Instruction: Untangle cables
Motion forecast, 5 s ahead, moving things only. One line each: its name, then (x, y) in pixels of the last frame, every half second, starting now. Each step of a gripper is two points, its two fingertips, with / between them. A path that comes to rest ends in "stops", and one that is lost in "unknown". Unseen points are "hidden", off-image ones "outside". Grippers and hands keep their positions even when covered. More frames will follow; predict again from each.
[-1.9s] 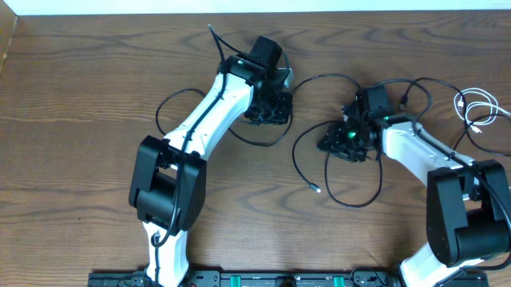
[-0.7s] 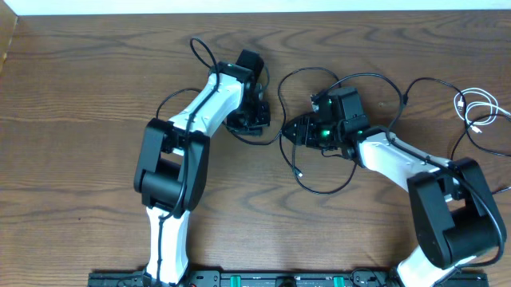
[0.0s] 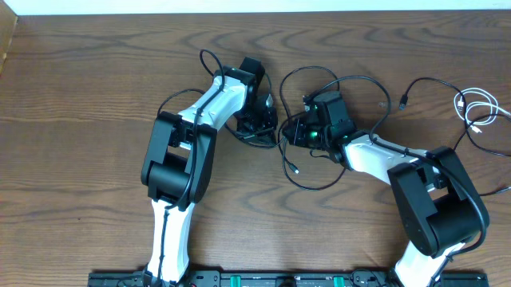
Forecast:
black USB cable: (268, 128) (268, 114) (294, 94) (353, 85) (386, 96) (383, 119) (383, 129) stops
robot's left gripper: (273, 143)/(274, 143) (246, 94)/(248, 93) (218, 80)/(219, 80) (217, 85)/(219, 84) (217, 85)/(218, 84) (217, 85)/(218, 84) (203, 89)/(233, 80) stops
robot's right gripper: (283, 131)/(285, 131) (283, 119)/(283, 119) (296, 43)/(296, 43) outside (433, 44)/(433, 44) (408, 82)/(448, 88) (405, 91)/(448, 97) (405, 91)/(448, 97) (405, 91)/(448, 97) (405, 90)/(448, 96) (443, 70)/(503, 78)

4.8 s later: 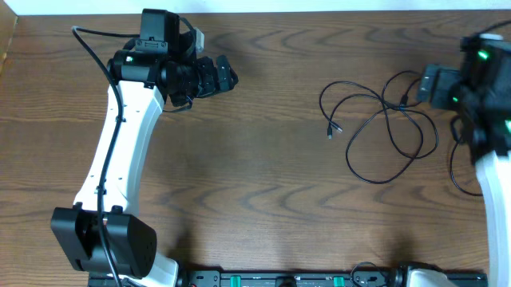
robot's left gripper: (201, 89)/(236, 79) (201, 89)/(236, 79) (201, 89)/(236, 79) (201, 89)/(236, 79) (201, 89)/(236, 79) (201, 89)/(236, 79) (201, 89)/(236, 79) (201, 89)/(236, 79) (200, 90)/(235, 80) (144, 90)/(193, 90) (161, 106)/(204, 112)
robot's right gripper: (426, 73)/(476, 81) (475, 123)/outside (478, 239)/outside (441, 168)/(509, 168) (404, 151)/(461, 146) (388, 153)/(436, 149) (378, 161)/(422, 159) stops

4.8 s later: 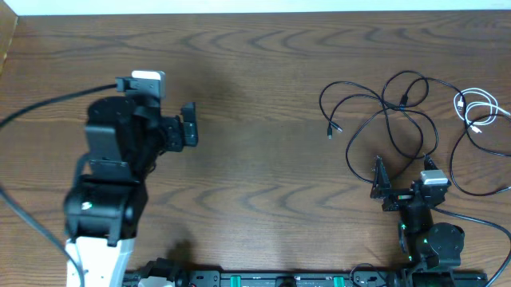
robot's left gripper: (146, 99)/(194, 104) (170, 117)/(210, 123) (177, 148)/(214, 154) (178, 171)/(214, 176) (167, 167)/(205, 171) (146, 161)/(188, 162) stops

